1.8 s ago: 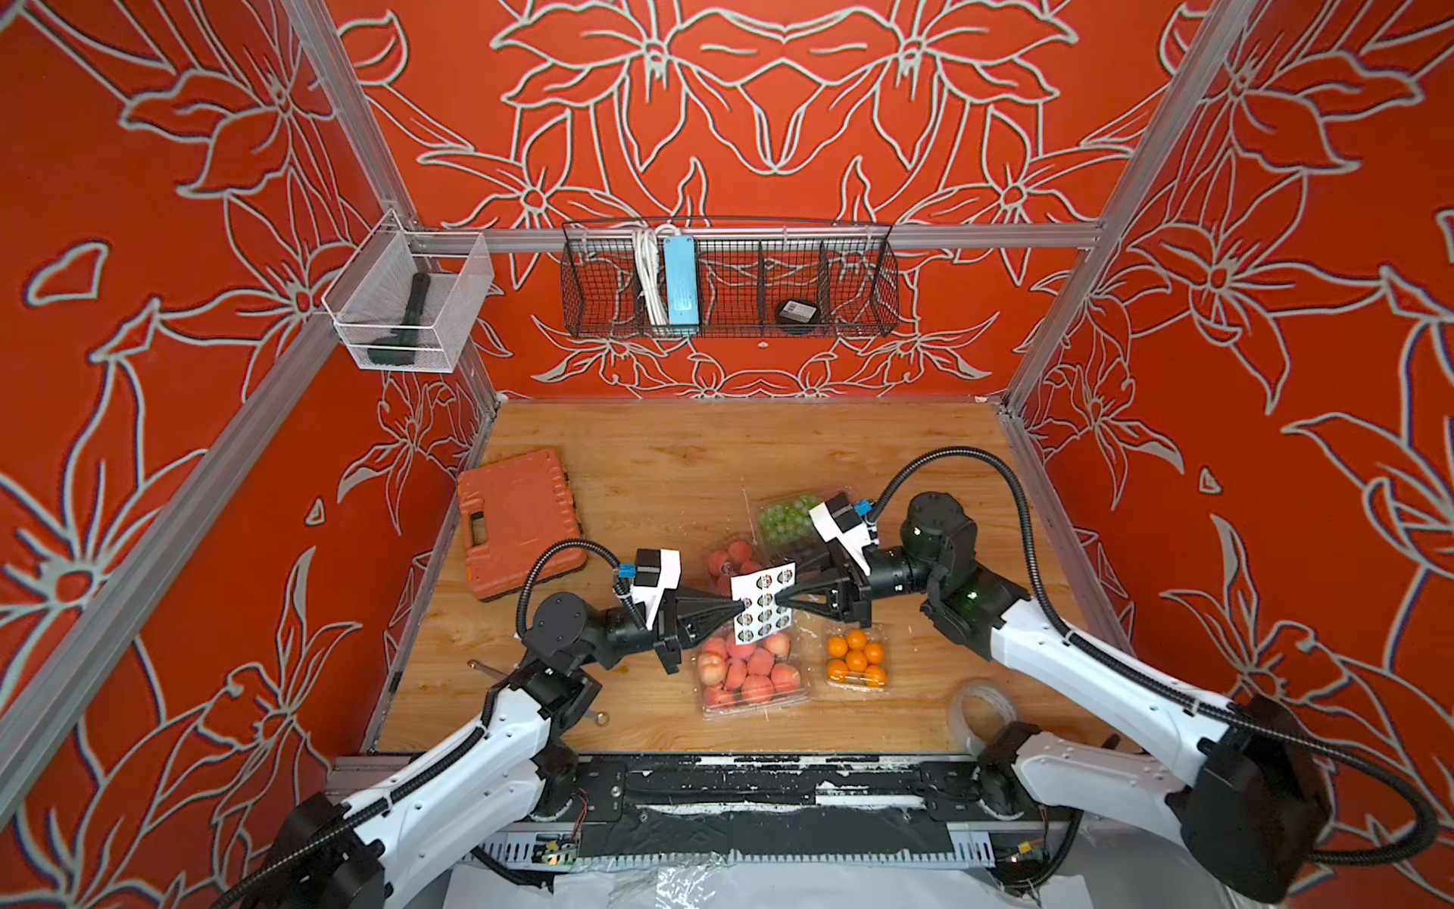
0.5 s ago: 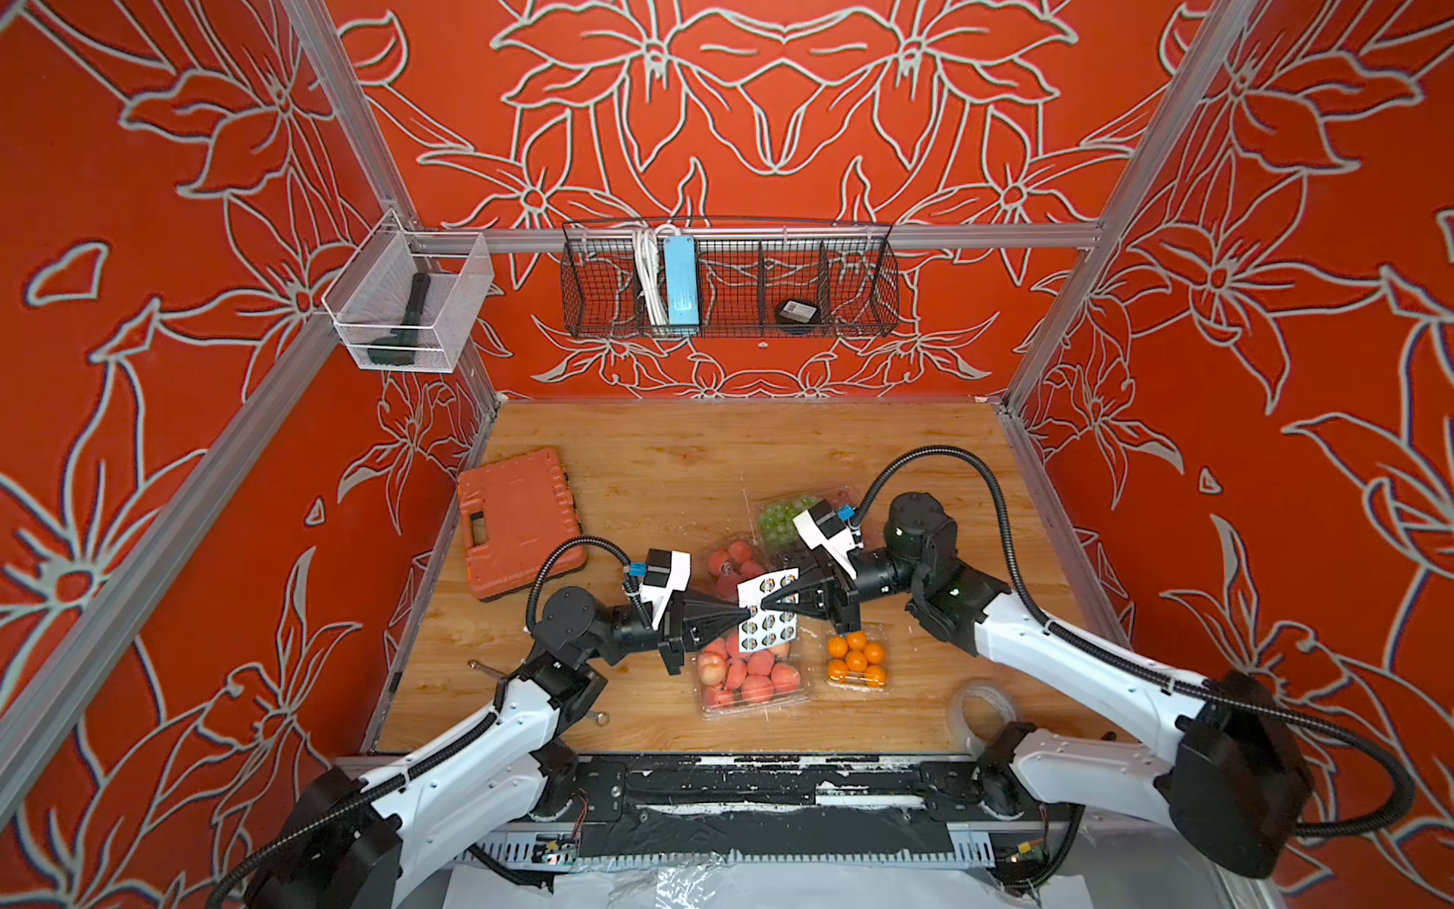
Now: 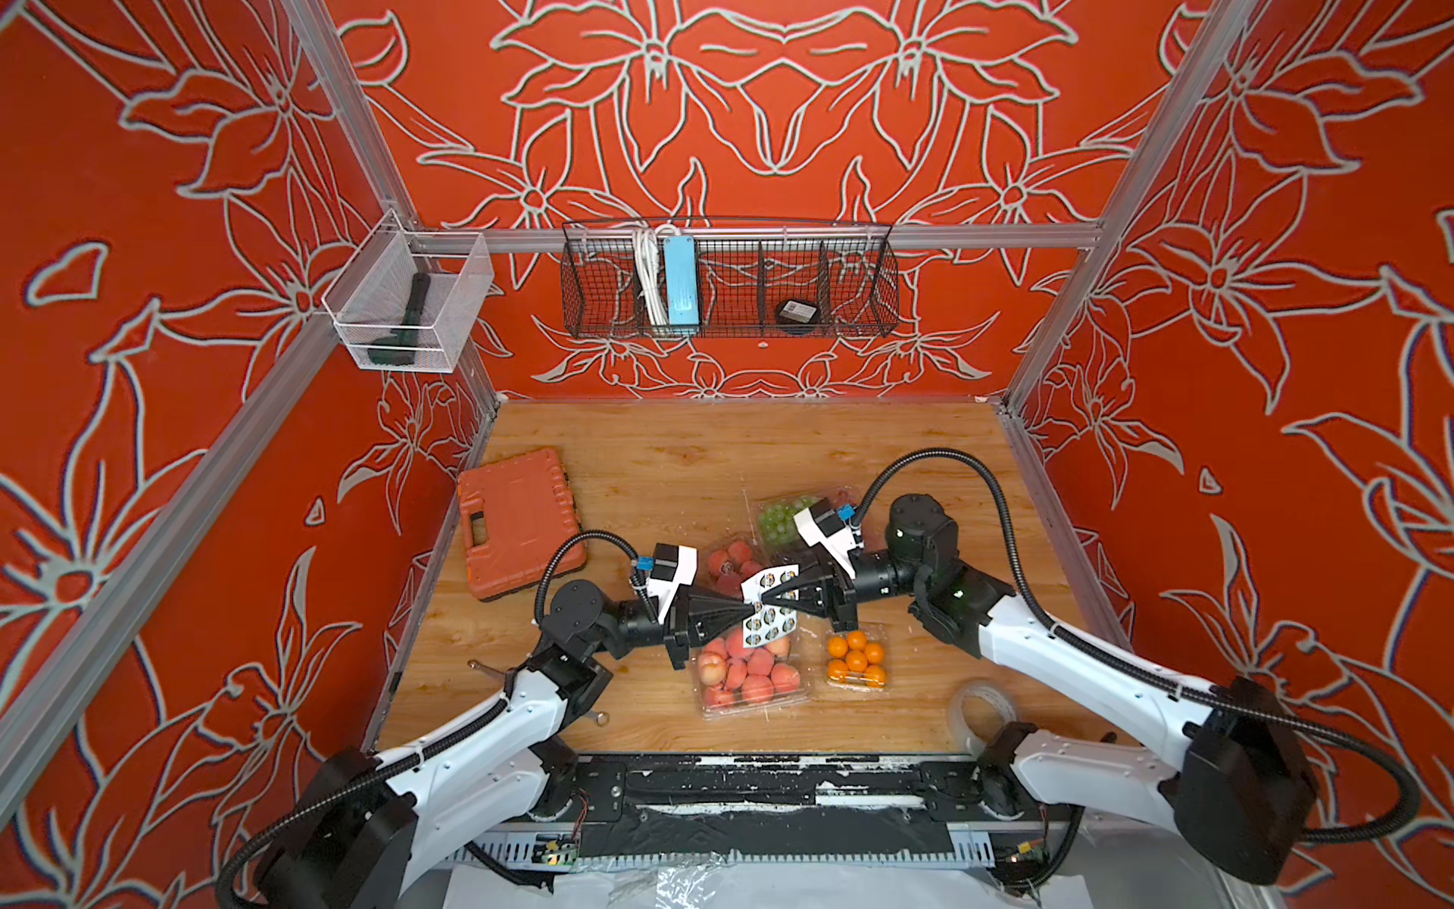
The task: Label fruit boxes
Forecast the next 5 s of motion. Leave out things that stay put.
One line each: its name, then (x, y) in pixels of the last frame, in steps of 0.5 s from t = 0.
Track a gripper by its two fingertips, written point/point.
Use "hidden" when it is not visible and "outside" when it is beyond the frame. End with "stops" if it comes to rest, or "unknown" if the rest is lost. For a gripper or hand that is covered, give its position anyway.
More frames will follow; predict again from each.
white sticker sheet: (770, 604) (775, 604) (779, 607) (783, 610) (788, 611) (793, 611) (799, 611) (801, 612) (797, 608) (802, 615) (802, 620)
round fruit label sticker: (754, 586) (757, 586) (762, 587) (767, 588) (773, 589) (779, 591) stops
robot's left gripper: (750, 612)/(750, 613) (755, 608)/(755, 609) (756, 609)/(756, 611) (761, 607)/(761, 608) (773, 617)/(773, 619) stops
robot's right gripper: (762, 603)/(762, 603) (769, 600)/(769, 599) (769, 595)/(769, 594) (778, 602)/(778, 601) (785, 607)/(785, 606) (787, 604)/(787, 601) (789, 606)/(790, 597) (789, 611)/(790, 598) (784, 607)/(786, 593) (795, 612)/(795, 594) (799, 615)/(799, 614)

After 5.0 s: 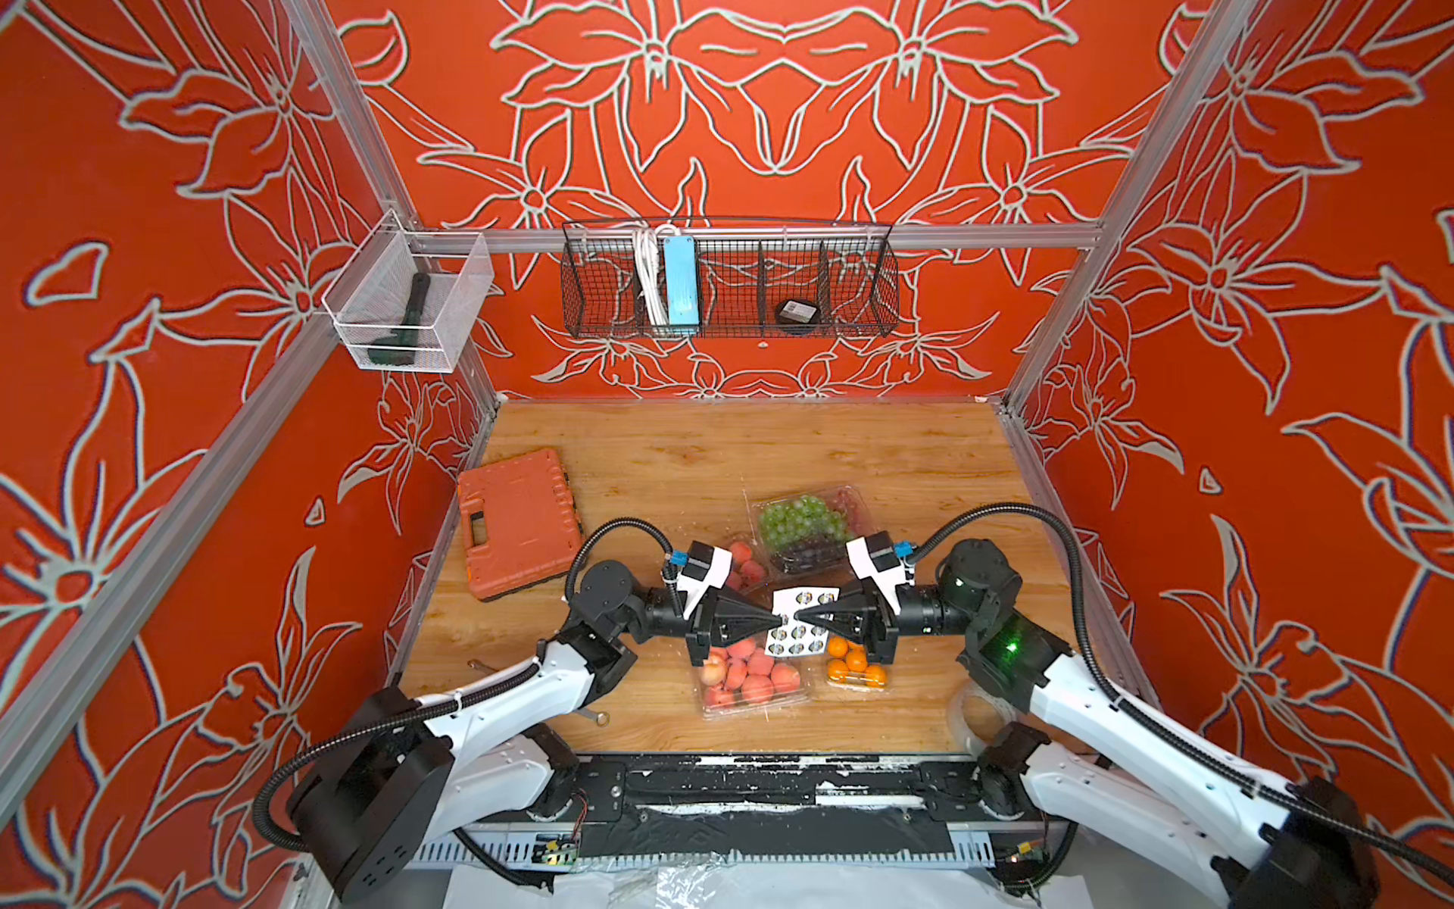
white sticker sheet: (802, 620) (807, 589) (809, 575) stops
round fruit label sticker: (784, 600) (793, 564) (795, 548) (792, 547) (789, 546) stops
robot's left gripper: (780, 621)/(780, 622) (764, 568)/(776, 600) (775, 566)/(790, 588) (778, 565)/(789, 580) (783, 562)/(786, 566) (778, 558)/(778, 559) (769, 553)/(770, 554) (755, 558)/(756, 559) (771, 565)/(787, 587) (775, 563)/(788, 581) (772, 559)/(784, 572)
robot's right gripper: (799, 615)/(799, 614) (804, 582)/(805, 581) (807, 567)/(807, 567) (799, 566)/(800, 565) stops

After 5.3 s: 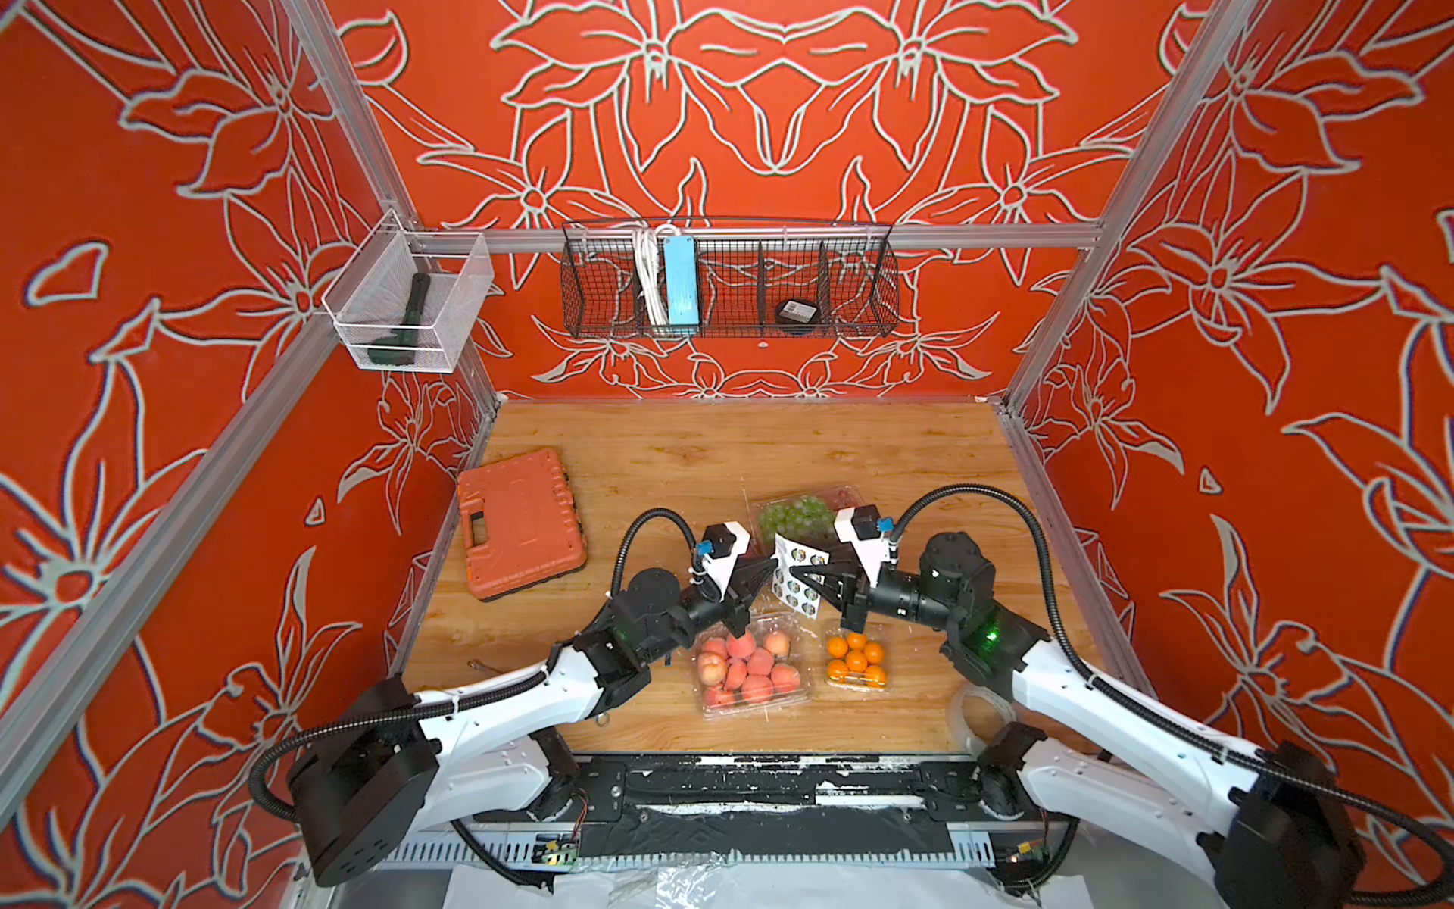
white sticker sheet: (797, 575) (802, 575) (811, 559) (836, 564) (843, 566) (846, 569) (839, 578) (817, 596) (799, 601) (785, 586) (771, 571)
round fruit label sticker: (779, 550) (768, 552) hidden hidden hidden hidden hidden hidden (786, 647) stops
robot's left gripper: (775, 561)/(778, 564) (767, 558)/(768, 558) (769, 601)/(770, 602) (764, 649)/(764, 650) (764, 653)/(771, 659) (763, 637)/(798, 663) (740, 605)/(779, 627) (758, 583)/(784, 629) (774, 608)/(781, 635) (778, 618)/(778, 620) (766, 593)/(767, 594)
robot's right gripper: (793, 571)/(793, 570) (798, 568)/(799, 568) (807, 554)/(808, 554) (831, 557)/(832, 557) (838, 558)/(838, 558) (842, 560)/(843, 560) (830, 573)/(831, 573) (803, 592)/(803, 591) (800, 604)/(800, 603) (798, 604)/(798, 604) (801, 599)/(812, 591)

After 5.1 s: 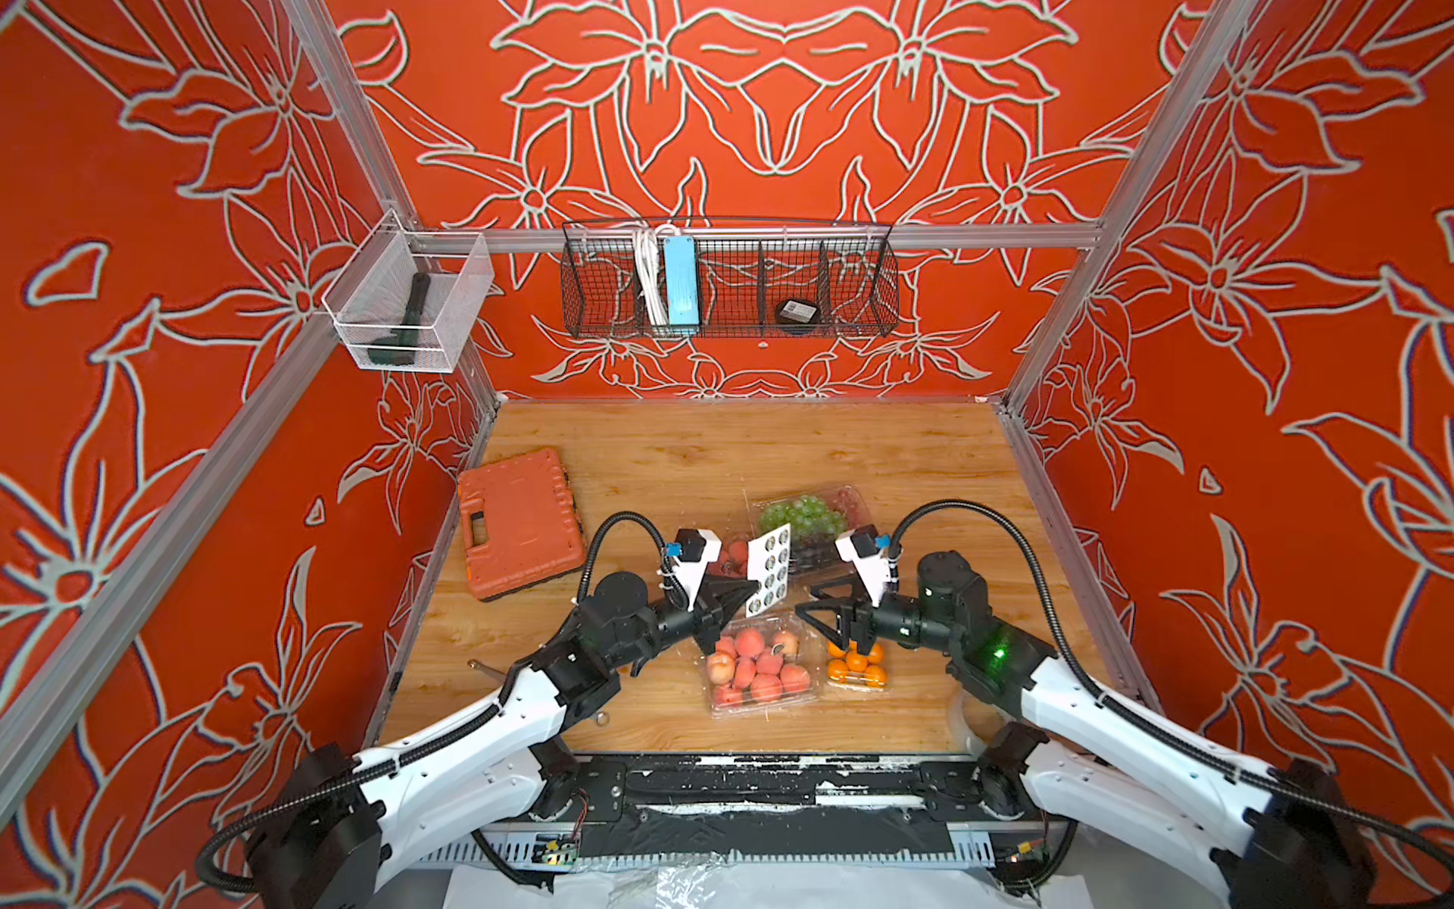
white sticker sheet: (768, 568) (690, 591) (659, 601) (660, 603) (663, 604) (663, 602) hidden hidden (668, 592) (708, 576) (724, 573)
robot's left gripper: (754, 583)/(755, 584) (664, 604)/(664, 604) (626, 614)/(662, 606) (622, 613)/(667, 604) (625, 616)/(671, 607) (630, 606)/(683, 595) (630, 612)/(678, 599) (636, 617)/(662, 611) (650, 590)/(666, 587) (704, 567)/(716, 575) (717, 570)/(728, 581)
robot's right gripper: (796, 603)/(810, 596) (776, 642)/(778, 641) (777, 649)/(778, 649) (776, 651)/(781, 648) (777, 652)/(778, 651) (783, 633)/(792, 627) (782, 636)/(792, 630) (787, 641)/(797, 633) (780, 639)/(796, 626) (731, 584)/(749, 564) (712, 575)/(721, 564)

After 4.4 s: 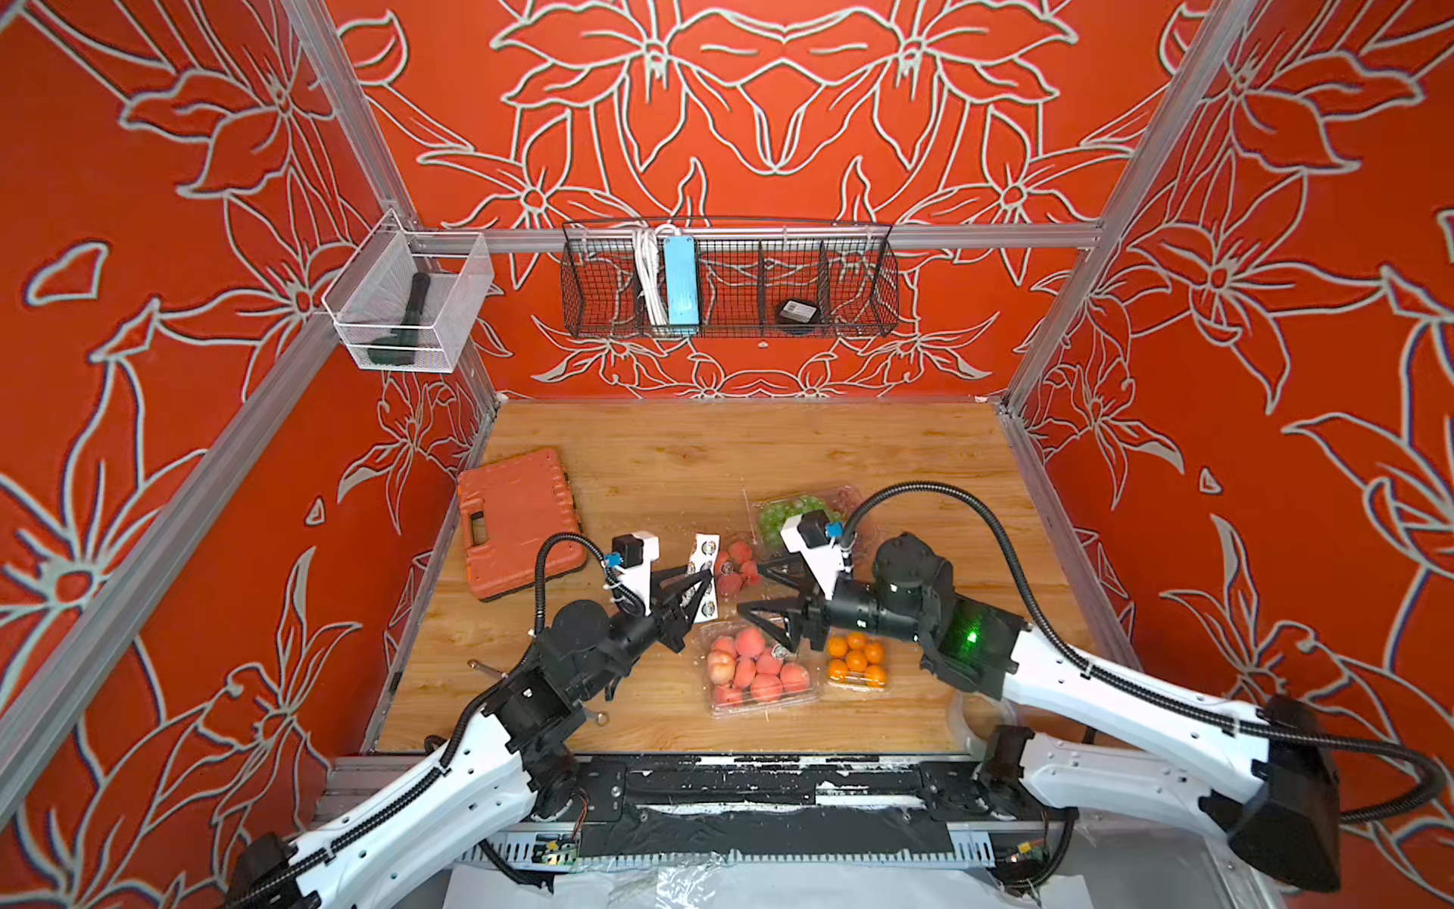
white sticker sheet: (704, 577) (720, 573) (736, 570) (752, 576) (767, 589) (778, 597) (772, 582) stops
robot's left gripper: (697, 566)/(709, 573) (715, 569)/(726, 580) (716, 567)/(738, 593) (742, 578)/(758, 629) (749, 601)/(751, 614) (752, 606)/(752, 607) (749, 601)/(750, 602) (755, 600)/(755, 601) stops
robot's right gripper: (738, 598)/(757, 576) (714, 576)/(726, 562) (721, 563)/(722, 562) (790, 573)/(790, 573) (795, 583)/(795, 583) (792, 584)/(792, 583) (790, 594)/(788, 582) (787, 584)/(787, 582) (781, 580)/(780, 579) stops

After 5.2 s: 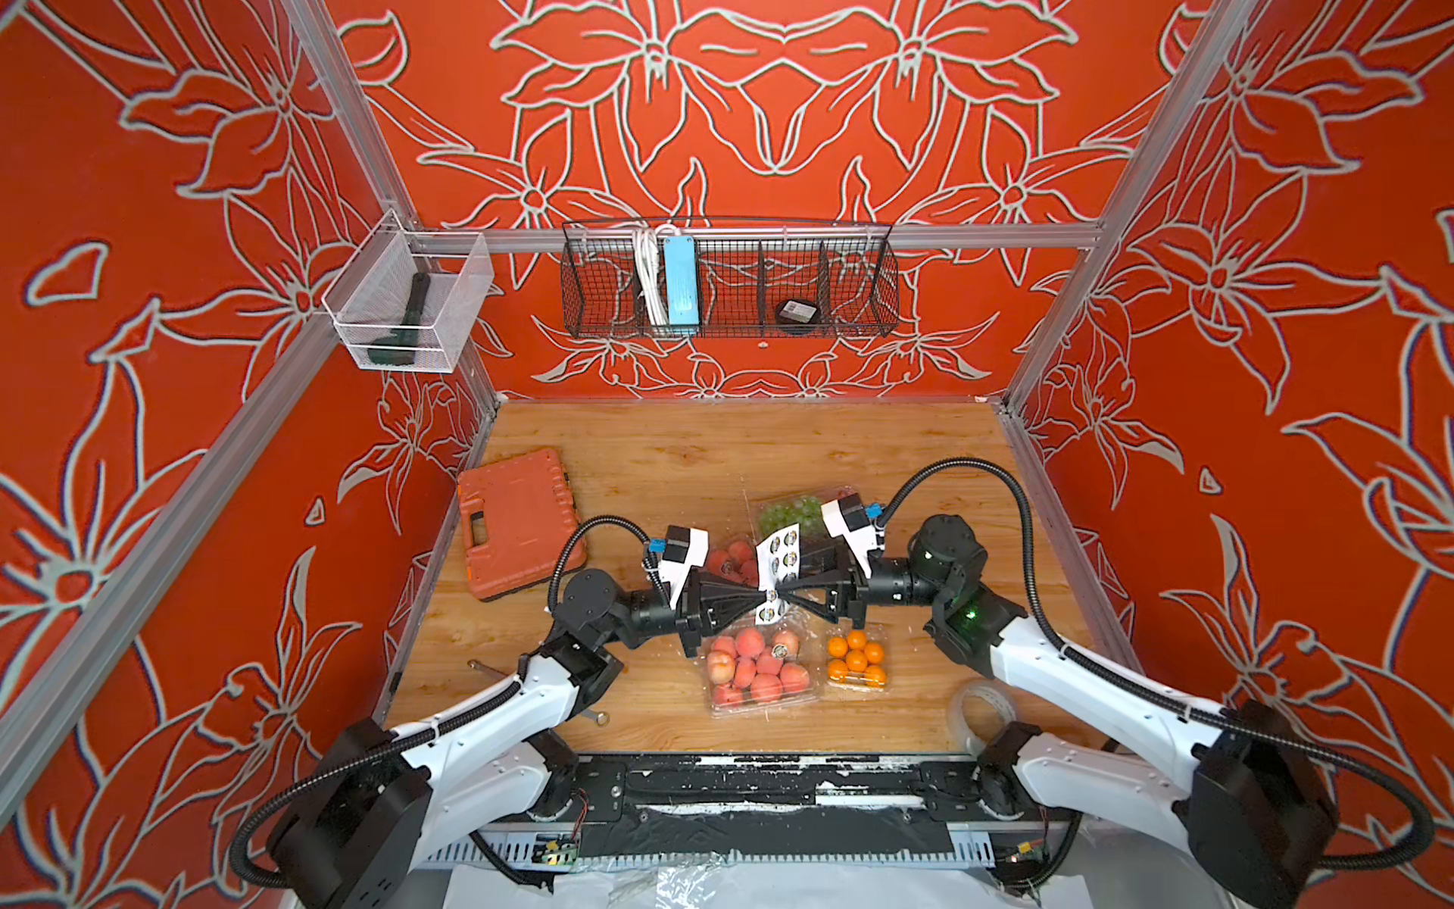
white sticker sheet: (777, 573) (777, 570) (785, 572) (782, 558) (778, 544) (774, 541) (773, 541) (773, 542) (769, 543) stops
robot's left gripper: (764, 595)/(764, 596) (764, 595)/(764, 596) (764, 595)/(764, 595) (759, 566)/(759, 567) (756, 562)/(756, 563) (757, 565)/(758, 566) (758, 567)/(759, 568) (758, 567)/(758, 568) (757, 565)/(760, 569) (745, 546)/(767, 577) (750, 531)/(758, 535)
robot's right gripper: (776, 588)/(775, 576) (775, 589)/(773, 575) (768, 592)/(768, 577) (785, 580)/(798, 564) (786, 565)/(804, 549) (774, 572)/(786, 559) (764, 564)/(770, 557) (764, 564)/(767, 561) (764, 564)/(764, 564) (762, 568)/(762, 567) (756, 576)/(756, 576)

